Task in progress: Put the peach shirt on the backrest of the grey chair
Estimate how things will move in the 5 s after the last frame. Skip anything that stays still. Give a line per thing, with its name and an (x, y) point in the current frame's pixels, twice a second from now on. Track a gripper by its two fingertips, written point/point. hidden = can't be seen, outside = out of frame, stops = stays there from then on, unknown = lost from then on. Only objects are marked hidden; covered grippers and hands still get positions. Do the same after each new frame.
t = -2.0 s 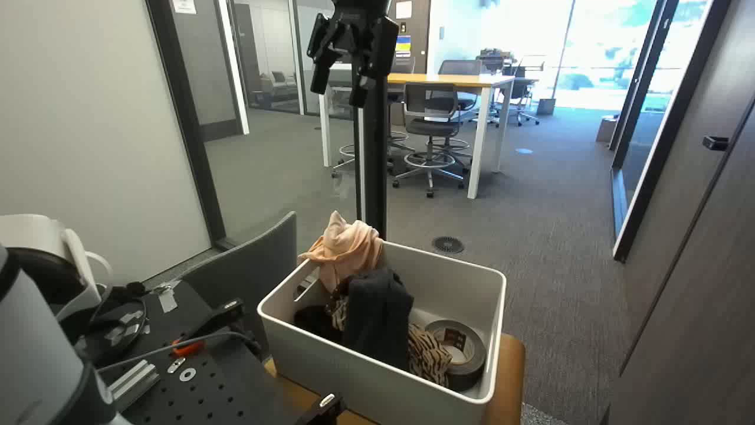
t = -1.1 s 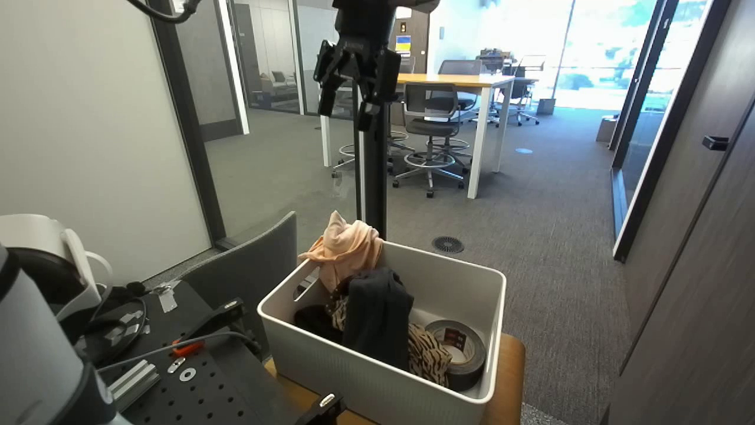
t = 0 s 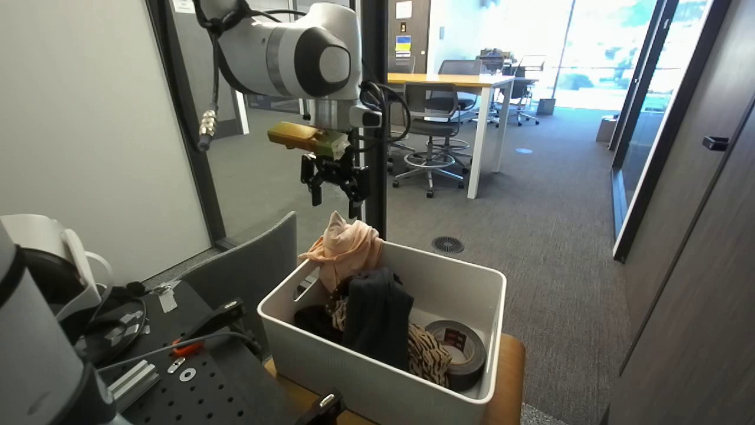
peach shirt: (346, 250) (346, 250) (346, 250) (346, 250) (346, 250) (346, 251) (346, 251) (326, 235) (306, 219) (287, 203) (272, 191)
gripper: (352, 216)/(318, 205) (335, 233)/(302, 221) (339, 244)/(306, 233) (344, 244)/(312, 233) (346, 245)/(313, 234) (339, 247)/(320, 240) (332, 245)/(328, 244) (326, 241)/(321, 240) (302, 209)/(297, 208) (275, 168)/(270, 167) (255, 117)/(249, 116)

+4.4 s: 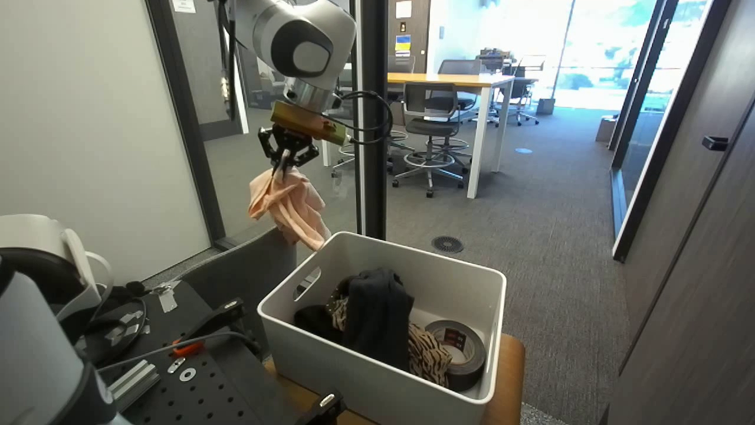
peach shirt: (290, 205) (275, 194) (260, 182) (244, 172) (228, 178) (230, 194) (238, 207) (247, 218) (256, 228) (257, 233) (259, 239)
gripper: (280, 177)/(275, 176) (257, 126)/(252, 125) (249, 105)/(243, 104) (236, 132)/(230, 131) (215, 136)/(210, 135) (227, 155)/(223, 154) (239, 179)/(235, 179) (255, 192)/(251, 192) (263, 198)/(259, 197) (264, 205)/(260, 205) (269, 220)/(266, 219)

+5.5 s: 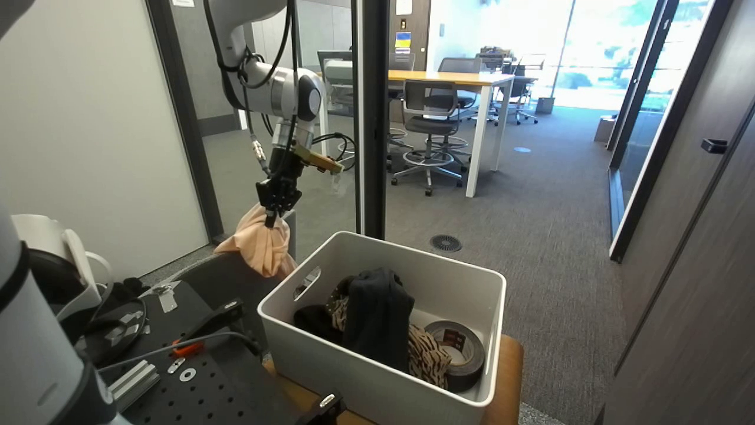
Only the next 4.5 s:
gripper: (274, 227)/(271, 227) (276, 226)/(270, 226) (286, 222)/(265, 220) (297, 219)/(268, 215) (308, 202)/(269, 197) (297, 175)/(248, 168) (283, 136)/(230, 126) (244, 100)/(197, 90) (244, 88)/(212, 86) (255, 95)/(227, 95)

